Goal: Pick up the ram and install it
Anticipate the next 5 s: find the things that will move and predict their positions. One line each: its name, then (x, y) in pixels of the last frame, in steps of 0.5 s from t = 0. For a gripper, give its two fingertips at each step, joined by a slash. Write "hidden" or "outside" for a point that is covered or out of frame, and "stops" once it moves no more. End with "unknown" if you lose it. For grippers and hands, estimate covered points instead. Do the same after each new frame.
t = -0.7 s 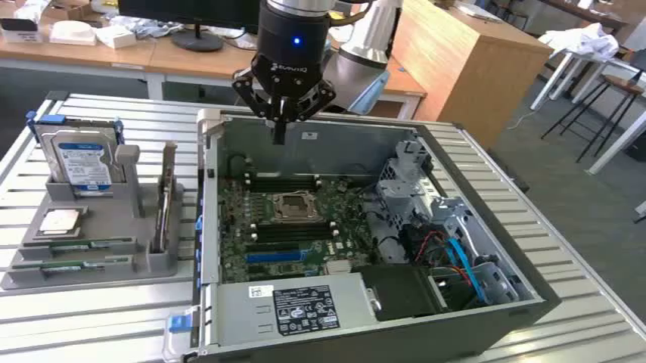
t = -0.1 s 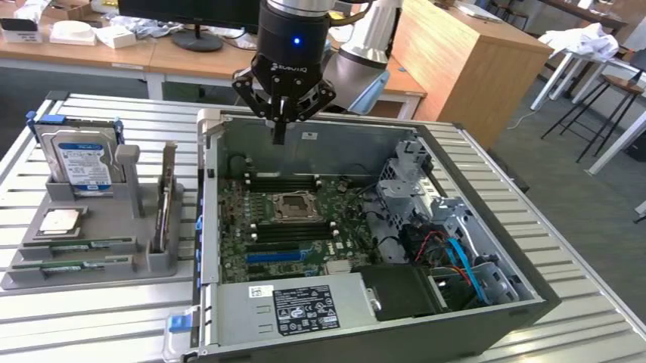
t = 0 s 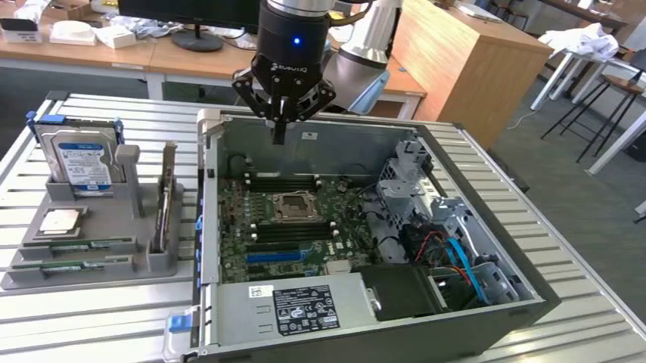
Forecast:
gripper: (277, 140)/(277, 140) (277, 140)/(277, 140) (274, 140)/(274, 140) (268, 140)/(268, 140) (263, 140)/(263, 140) (255, 139)/(255, 139) (247, 139)/(247, 139) (240, 139)/(240, 139) (231, 138)/(231, 138) (224, 138)/(224, 138) (216, 138)/(216, 138)

